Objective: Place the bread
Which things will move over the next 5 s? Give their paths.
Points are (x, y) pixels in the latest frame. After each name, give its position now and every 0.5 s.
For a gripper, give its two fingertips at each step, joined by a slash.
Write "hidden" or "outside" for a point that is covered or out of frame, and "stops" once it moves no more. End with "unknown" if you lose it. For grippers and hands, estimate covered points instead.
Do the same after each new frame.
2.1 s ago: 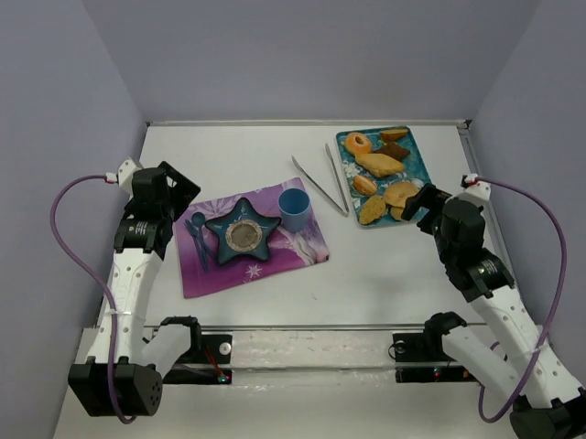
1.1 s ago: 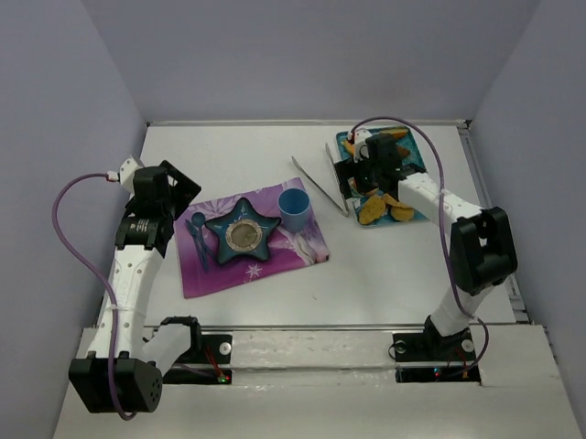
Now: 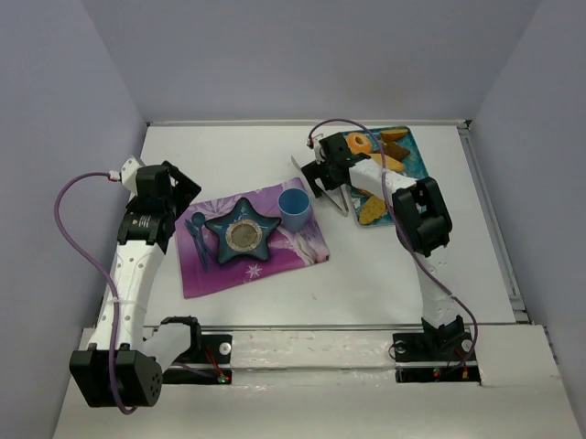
metal tongs: (326, 181) (324, 181) (328, 185) (347, 186) (385, 177) (410, 181) (406, 182) (404, 182) (407, 180) (421, 164) (351, 175)
long yellow bread: (379, 165) (379, 165) (379, 165) (379, 165) (379, 165) (379, 165) (379, 165) (379, 165) (383, 163) (396, 139) (303, 164)
robot's right gripper: (317, 192)/(340, 179) (317, 194)/(341, 185) (324, 194)/(337, 189) (337, 185)/(344, 184) (382, 178)/(393, 179) (405, 185)/(419, 191) (401, 184)/(414, 191) (396, 185)/(408, 191) (403, 184)/(407, 187) (418, 167)/(424, 170) (351, 167)/(356, 166)

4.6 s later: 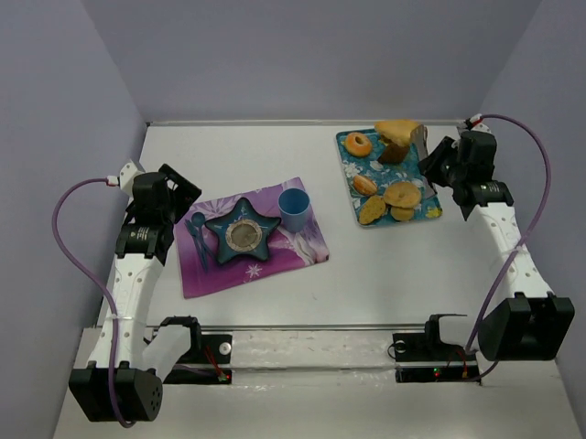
metal tongs: (424, 160) (338, 178) (285, 207) (284, 211) (279, 199) (299, 168) (349, 168) (385, 193) (387, 193) (386, 183) (357, 162)
long yellow bread: (399, 132) (285, 170) (228, 218) (235, 232) stops
small oval bread roll: (364, 185) hidden hidden hidden hidden hidden (364, 185) (364, 185) (365, 184) (363, 175) (325, 145)
robot's right gripper: (419, 163)/(425, 166) (336, 174)/(340, 171) (285, 213)/(288, 209) (284, 221)/(289, 214) (280, 209)/(289, 198) (275, 183)/(286, 173) (368, 161)/(384, 158) (389, 195)/(403, 186) (384, 197)/(397, 186) (388, 191)/(392, 189) (365, 158)/(369, 154)

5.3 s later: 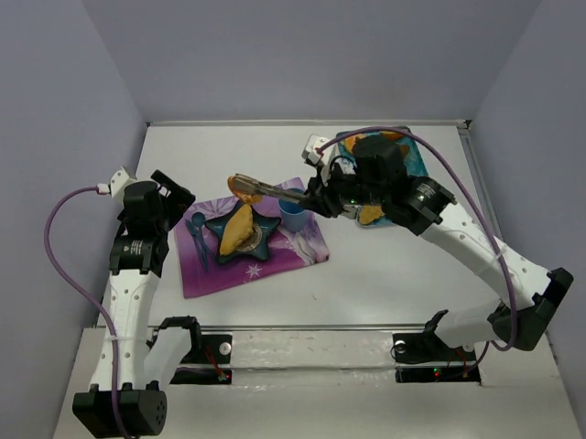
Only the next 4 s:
metal tongs: (291, 196) (285, 236) (286, 241) (284, 236) (288, 211) (345, 178) (339, 191) (335, 200) (335, 200)
small oval bread roll: (244, 189) (251, 235) (253, 240) stops
robot's left gripper: (165, 214)/(187, 190) (168, 215)/(189, 191) (167, 214)/(189, 191) (167, 214)/(189, 191) (167, 214)/(189, 191) (167, 214)/(189, 191) (167, 215)/(189, 191) (168, 216)/(190, 193) (179, 204)/(200, 182)
robot's right gripper: (300, 199)/(303, 193) (287, 243)/(290, 238) (287, 249)/(294, 239) (285, 249)/(294, 236) (280, 219)/(290, 206) (349, 171)/(364, 168) (334, 194)/(350, 191) (327, 194)/(356, 189) (374, 163)/(409, 168)

